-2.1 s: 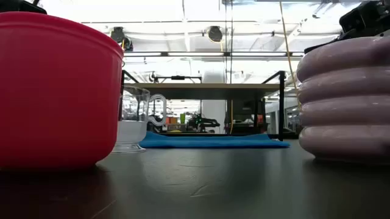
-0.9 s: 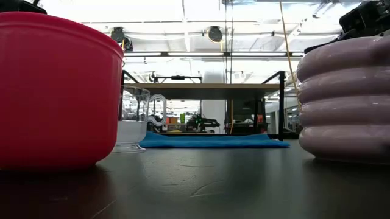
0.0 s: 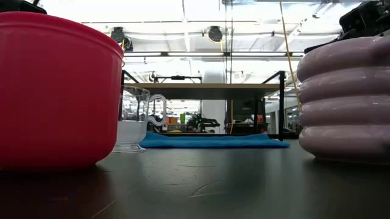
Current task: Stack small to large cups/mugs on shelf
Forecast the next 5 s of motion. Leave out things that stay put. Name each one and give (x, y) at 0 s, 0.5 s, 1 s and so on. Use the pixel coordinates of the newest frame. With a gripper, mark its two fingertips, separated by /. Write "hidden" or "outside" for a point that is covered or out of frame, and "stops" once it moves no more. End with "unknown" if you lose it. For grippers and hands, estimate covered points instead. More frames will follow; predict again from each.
left gripper: (76, 41)/(76, 41) (76, 41)/(76, 41) (76, 41)/(76, 41) (76, 41)/(76, 41) (76, 41)/(76, 41) (76, 38)/(76, 38) (75, 34)/(75, 34) (78, 27)/(78, 27) (83, 19)/(83, 20) (86, 6)/(83, 21) (97, 0)/(98, 12)
right gripper: (305, 51)/(305, 52) (305, 51)/(305, 52) (305, 51)/(305, 52) (305, 51)/(305, 52) (305, 51)/(305, 52) (305, 50)/(305, 52) (306, 31)/(305, 34) (305, 24)/(305, 27) (301, 32)/(300, 35) (298, 40)/(298, 42) (298, 42)/(298, 44)

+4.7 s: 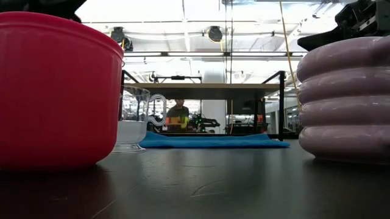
left gripper: (87, 0)/(82, 23) (103, 0)/(109, 5) (118, 0)/(125, 1) (129, 0)/(135, 2) (126, 1)/(135, 13) (124, 2)/(134, 23) (120, 16)/(132, 39) (117, 45)/(131, 58) (121, 55)/(134, 64) (131, 51)/(139, 58) (135, 47)/(141, 59)
right gripper: (298, 41)/(298, 43) (298, 42)/(297, 45) (298, 43)/(297, 45) (298, 43)/(297, 46) (298, 46)/(297, 49) (298, 49)/(297, 52) (297, 52)/(297, 54) (297, 54)/(297, 56) (297, 56)/(297, 58) stops

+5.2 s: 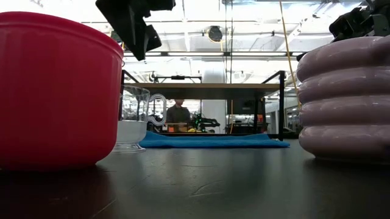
clear glass mug: (132, 118) (132, 118) (132, 118) (132, 118) (132, 118) (132, 118) (132, 118) (129, 116) (126, 113) (123, 111) (124, 107)
left gripper: (135, 46)/(141, 61) (130, 41)/(146, 65) (126, 60)/(143, 77) (119, 86)/(139, 94) (120, 93)/(140, 99) (120, 96)/(141, 102) (120, 96)/(141, 102) (121, 99)/(138, 105) (123, 103)/(135, 108) (124, 107)/(132, 111) (127, 102)/(133, 106)

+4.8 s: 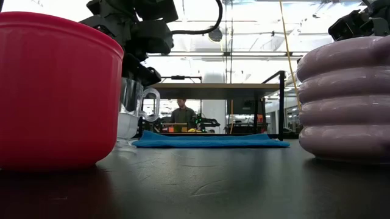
clear glass mug: (123, 111) (124, 100) (135, 76) (141, 63) (146, 50) (149, 36) (142, 18) (134, 12) (131, 20) (133, 23) (142, 20)
left gripper: (125, 108)/(132, 112) (129, 92)/(135, 97) (144, 73)/(147, 75) (148, 61)/(151, 63) (152, 49)/(154, 51) (153, 36)/(155, 37) (143, 16)/(146, 17) (134, 9)/(138, 9) (132, 19)/(136, 18) (133, 23)/(137, 22) (142, 21)/(145, 19)

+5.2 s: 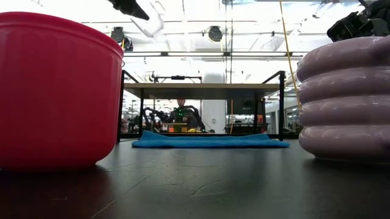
clear glass mug: (147, 19) (156, 21) (158, 39) (157, 45) (161, 48) (158, 55) (153, 63) (151, 66) (150, 69) stops
left gripper: (147, 19)/(149, 18) (156, 23)/(158, 21) (159, 37)/(162, 35) (160, 43)/(163, 41) (165, 47)/(168, 45) (162, 53)/(165, 52) (158, 61)/(161, 60) (156, 65)/(159, 64) (155, 68)/(157, 68) stops

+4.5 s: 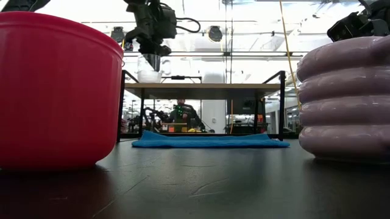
left gripper: (156, 72)/(158, 71) (155, 69)/(159, 70) (154, 67)/(160, 69) (154, 57)/(159, 60) (156, 47)/(158, 47) (151, 47)/(153, 47) (150, 53)/(152, 53) (151, 52)/(153, 52) (150, 53)/(152, 53) (149, 55)/(151, 55) (148, 58)/(150, 58)

